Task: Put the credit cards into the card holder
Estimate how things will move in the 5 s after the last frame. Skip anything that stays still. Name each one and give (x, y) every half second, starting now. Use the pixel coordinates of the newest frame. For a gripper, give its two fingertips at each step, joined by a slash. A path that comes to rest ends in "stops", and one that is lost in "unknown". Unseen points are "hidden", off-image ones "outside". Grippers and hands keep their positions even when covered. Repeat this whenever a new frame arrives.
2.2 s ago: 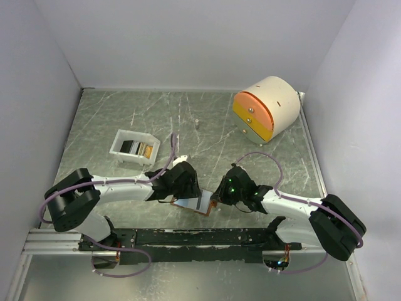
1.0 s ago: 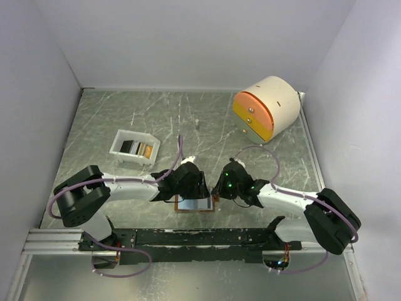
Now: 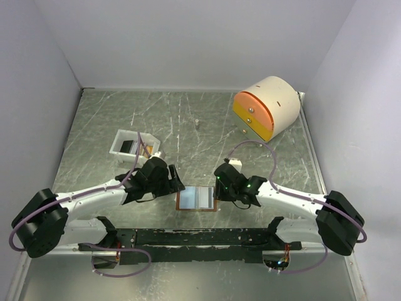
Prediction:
brown leather card holder: (197, 199) (197, 199) (201, 199) (207, 199) (214, 199) (216, 197) (213, 195) (203, 194) stops
robot's left gripper: (169, 191)/(184, 187) (175, 197)/(189, 192) (181, 197)/(193, 192) (193, 193)/(201, 188) (208, 190)/(217, 187) (213, 190)/(222, 187) (210, 189)/(218, 187) (202, 187)/(205, 186) (201, 188)/(204, 187) (201, 192)/(203, 192) (201, 192)/(203, 192)
robot's right gripper: (214, 195)/(221, 196) (218, 194)/(222, 194) (220, 195)/(222, 195) (221, 197)/(223, 197) (224, 195)/(226, 195) (228, 195)/(229, 195) (219, 192)/(220, 193) (214, 190)/(216, 190) (215, 190)/(217, 190) (212, 192)/(213, 192) (207, 192)/(209, 192)

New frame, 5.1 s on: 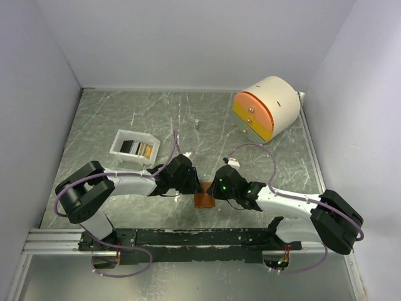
robot's left gripper: (201, 192)/(203, 192) (201, 192)/(204, 192) (201, 192)/(204, 192) (201, 192)/(204, 192) (201, 192)/(203, 192) (201, 192)/(203, 192) (201, 192)/(203, 192) (201, 192)/(203, 192) (201, 192)/(203, 192) (195, 193)/(197, 192) (181, 181)/(185, 180)

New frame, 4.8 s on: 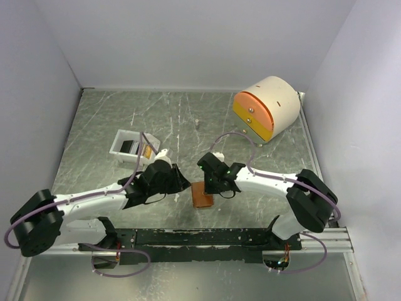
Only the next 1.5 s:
robot's left gripper: (186, 184)/(190, 183) (168, 172)/(180, 170) (150, 154)/(169, 153) (150, 160)/(168, 162)
robot's right gripper: (205, 192)/(207, 192) (205, 190)/(211, 190) (207, 164)/(230, 166) (221, 164)/(242, 169)

